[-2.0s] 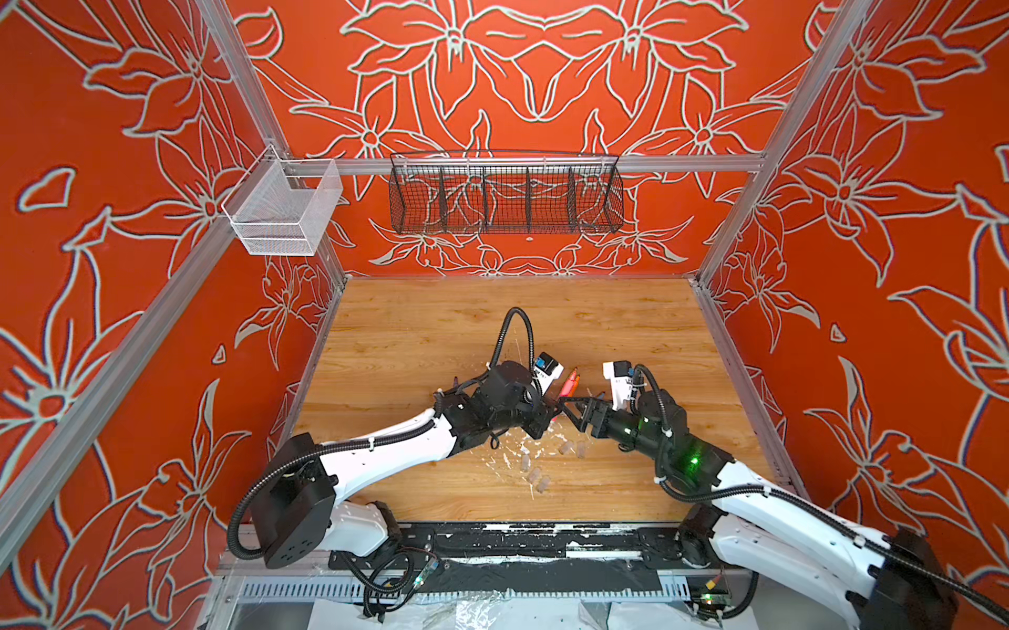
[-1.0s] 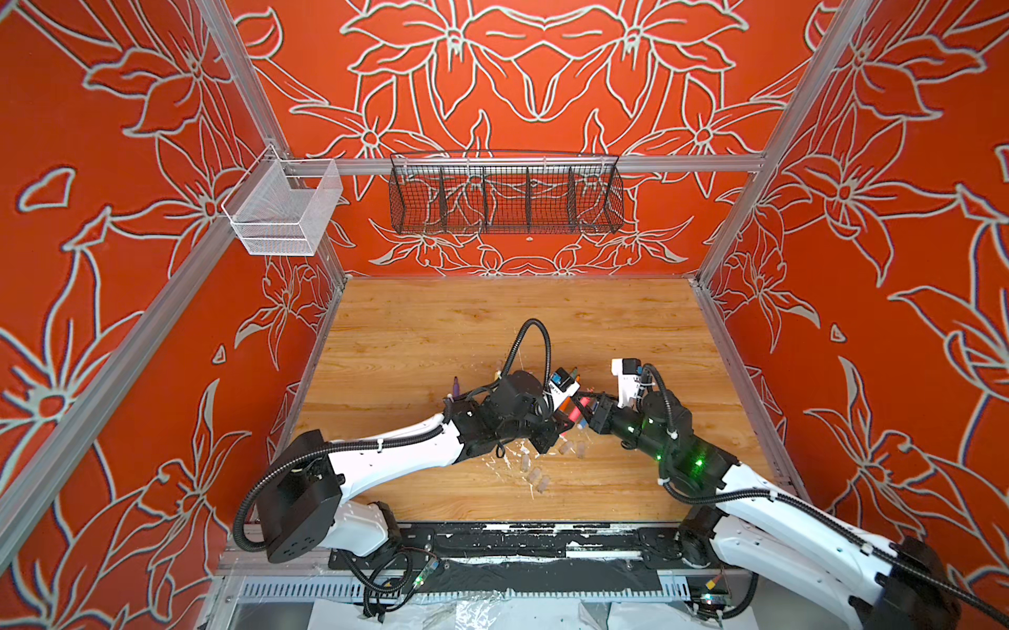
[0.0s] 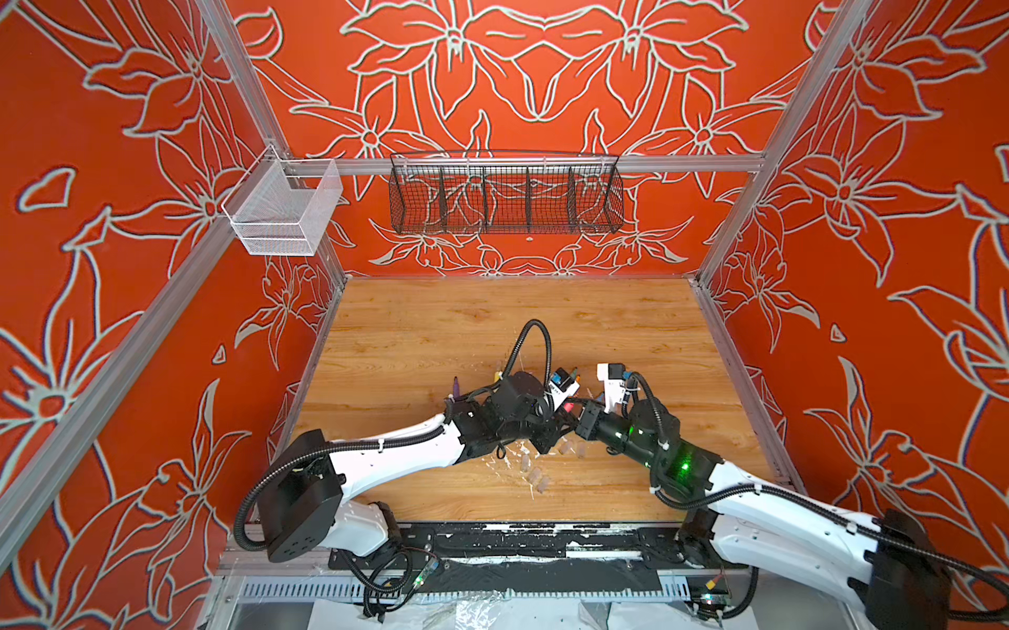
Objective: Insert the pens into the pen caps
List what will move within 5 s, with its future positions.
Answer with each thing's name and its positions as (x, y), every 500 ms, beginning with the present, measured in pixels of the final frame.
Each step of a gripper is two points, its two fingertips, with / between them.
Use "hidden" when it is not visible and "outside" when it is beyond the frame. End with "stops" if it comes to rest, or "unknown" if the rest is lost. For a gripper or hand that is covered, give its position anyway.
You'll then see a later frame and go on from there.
pink pen: (569, 411) (541, 397) (519, 391) stops
robot's left gripper: (567, 419)/(573, 426) (561, 410)/(565, 413) (522, 392)/(526, 394) stops
robot's right gripper: (554, 402)/(557, 402) (559, 399)/(570, 401) (578, 414)/(595, 416) (584, 443)/(604, 443) (575, 449)/(591, 448) (576, 451)/(587, 449) (576, 445)/(585, 444) (578, 443)/(584, 442) (577, 443)/(586, 442) (586, 444)/(591, 444) (597, 394)/(602, 394)

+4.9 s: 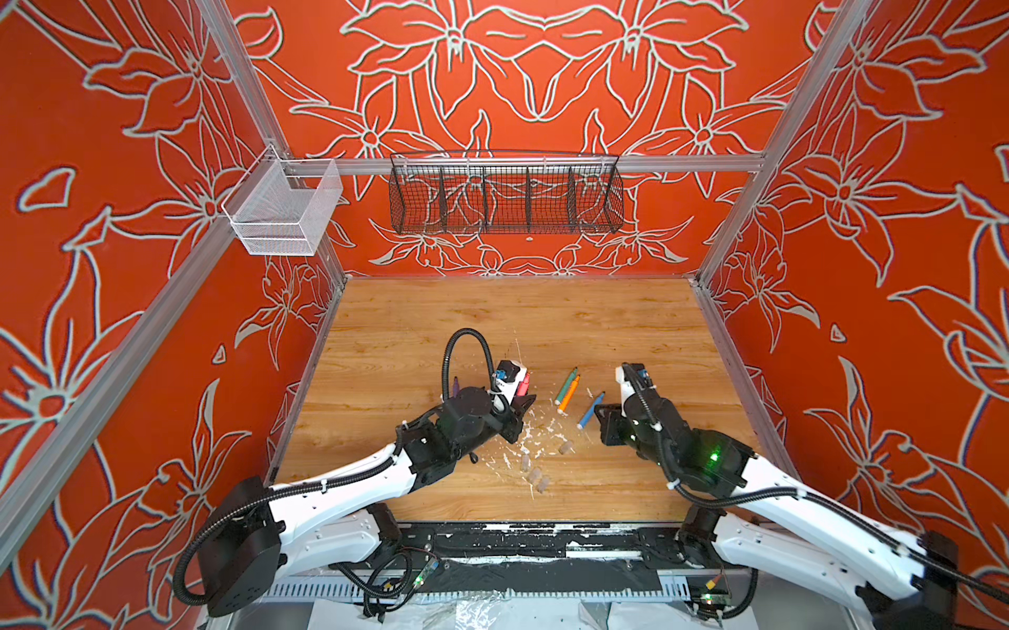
pink pen: (522, 394) (525, 395) (528, 398) (539, 403) stops
robot's left gripper: (529, 393)/(533, 396) (533, 396)/(537, 400) (535, 399)/(539, 403) (549, 409)/(553, 413) (559, 418)/(563, 421) stops
robot's right gripper: (596, 408)/(601, 408) (603, 364)/(608, 364) (590, 380)/(594, 380) (570, 376)/(574, 375) (565, 372)/(568, 371) (562, 370)/(565, 370) (556, 378)/(559, 377) (555, 387)/(557, 387) (549, 393)/(555, 392) (555, 386)/(565, 384) (551, 378)/(559, 377)

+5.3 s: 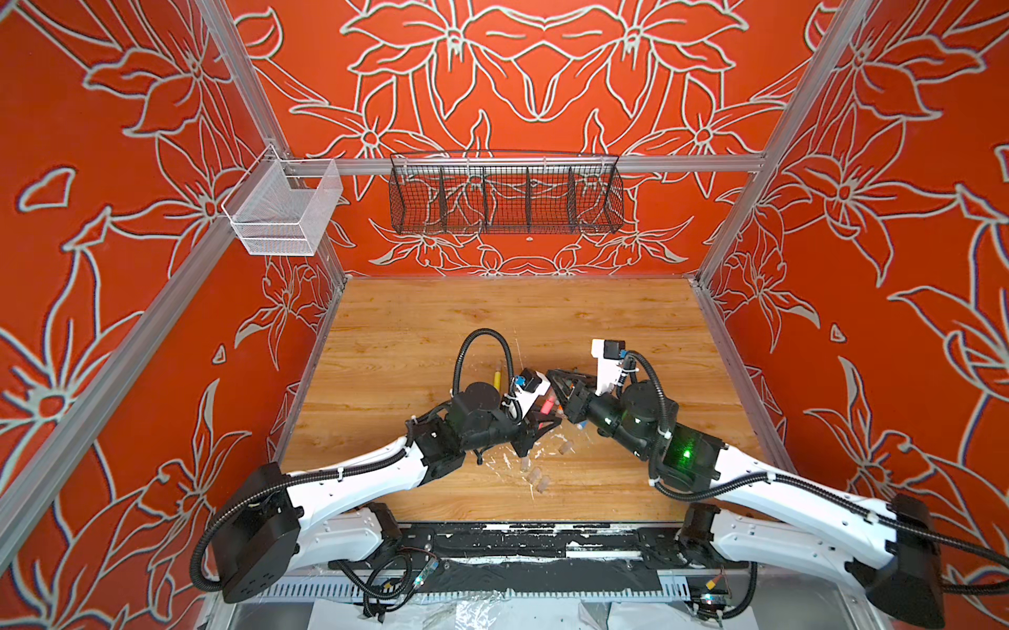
pink pen: (545, 408) (541, 408) (540, 397) (539, 390) (533, 387) (509, 366) (459, 308) (468, 331) (477, 372) (483, 391) (487, 395)
clear pen cap: (553, 387) (549, 387) (549, 377) (549, 371) (543, 366) (514, 345) (451, 283) (459, 296) hidden hidden hidden
robot's left gripper: (556, 416)/(559, 420) (550, 416)/(553, 420) (549, 398)/(552, 402) (546, 391)/(549, 394) (544, 389)/(546, 392) (534, 386)/(537, 390) (467, 291)/(471, 292) (475, 329)/(480, 330) (481, 380)/(485, 380) (484, 390)/(489, 390) (486, 397)/(492, 397)
robot's right gripper: (546, 374)/(551, 373) (541, 376)/(545, 376) (544, 365)/(547, 365) (545, 360)/(548, 360) (537, 356)/(540, 356) (529, 362)/(531, 362) (477, 479)/(478, 478) (560, 402)/(572, 397) (602, 377)/(633, 380) (642, 390)/(676, 400) (642, 393)/(675, 402)

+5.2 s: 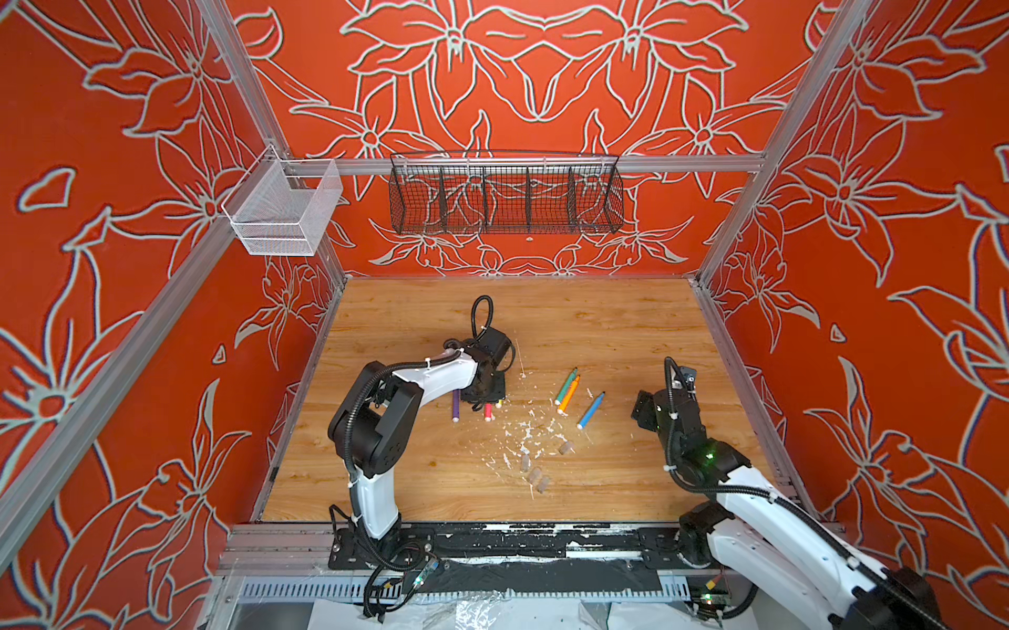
purple pen: (456, 398) (456, 398) (456, 398) (456, 398) (456, 398) (456, 398) (451, 389) (500, 372) (525, 386) (534, 393) (534, 394)
robot's left gripper: (485, 398)/(493, 397) (473, 390)/(488, 389) (442, 399)/(458, 395) (447, 409)/(462, 407) (450, 405)/(461, 404) (454, 403)/(457, 402) (446, 389)/(449, 389) (496, 378)/(500, 379) (529, 387)/(532, 389) (539, 396)/(542, 399) (541, 398)/(543, 400)
robot's right gripper: (642, 392)/(675, 402) (643, 389)/(676, 399) (643, 389)/(677, 399) (643, 389)/(676, 400) (642, 389)/(676, 399) (642, 388)/(676, 399) (642, 388)/(672, 398) (588, 353)/(610, 358) (542, 376)/(562, 376) (537, 378)/(553, 378) (536, 380)/(548, 379)

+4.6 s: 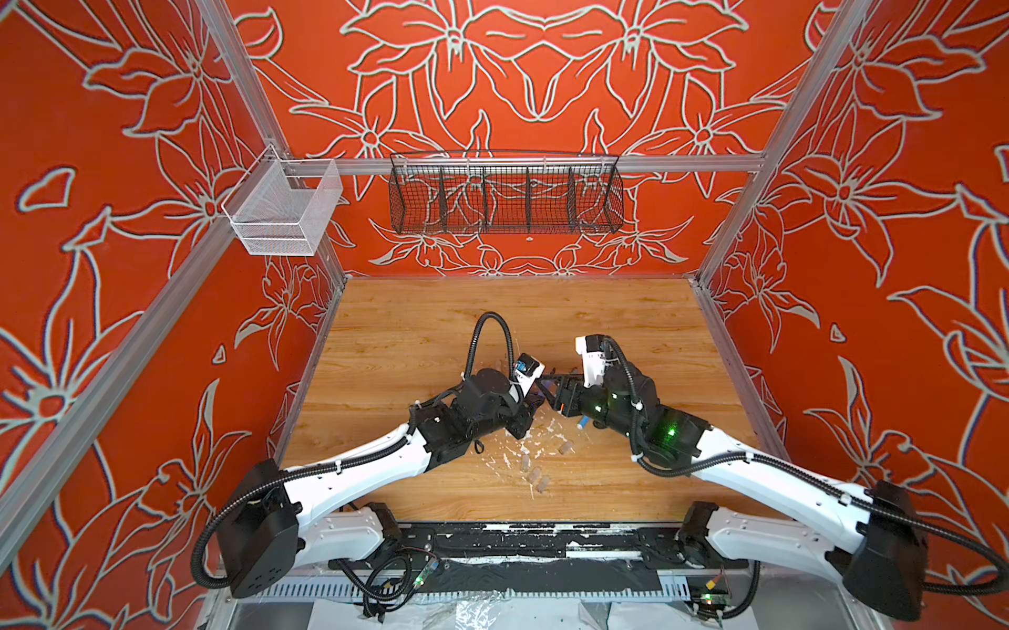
purple pen: (534, 394) (534, 394) (534, 394) (534, 394) (531, 392) (504, 372) stops
robot's left gripper: (539, 397)/(542, 399) (541, 397)/(544, 400) (538, 396)/(543, 400) (538, 395)/(546, 403) (535, 394)/(539, 397) (507, 376)/(511, 377) stops
robot's right gripper: (536, 379)/(552, 378) (536, 381)/(545, 381) (534, 383)/(538, 383) (527, 385)/(531, 385) (537, 390)/(549, 389) (564, 439)/(581, 438) (555, 447)/(574, 445) (548, 446)/(563, 444) stops

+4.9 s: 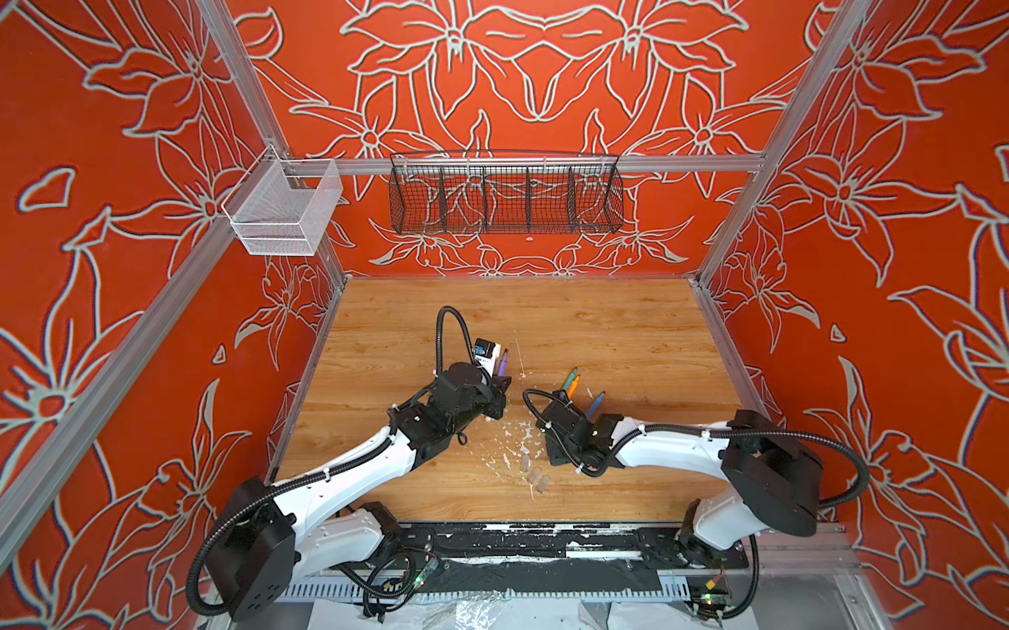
purple pen: (503, 372) (503, 372) (510, 379) (521, 388) (525, 391) (525, 391) (525, 391) (527, 391) (526, 393) (525, 397) (521, 403)
clear pen cap: hidden hidden hidden hidden hidden hidden (543, 367) (536, 360) (534, 364) (532, 374) (527, 381)
robot's left gripper: (504, 377)/(508, 379) (504, 377)/(508, 379) (508, 378)/(512, 379) (525, 392)/(528, 395) (531, 396)/(535, 399) (532, 397)/(536, 400) (533, 397)/(536, 400) (533, 396)/(537, 399) (532, 398)/(535, 401) stops
robot's right gripper: (555, 446)/(563, 444) (557, 446)/(562, 445) (565, 438)/(570, 437) (573, 402)/(577, 401) (572, 376)/(576, 376) (554, 372)/(558, 372) (542, 361)/(546, 361) (535, 351)/(539, 351) (535, 357)/(538, 356) (531, 368)/(535, 367) (526, 372)/(530, 372)

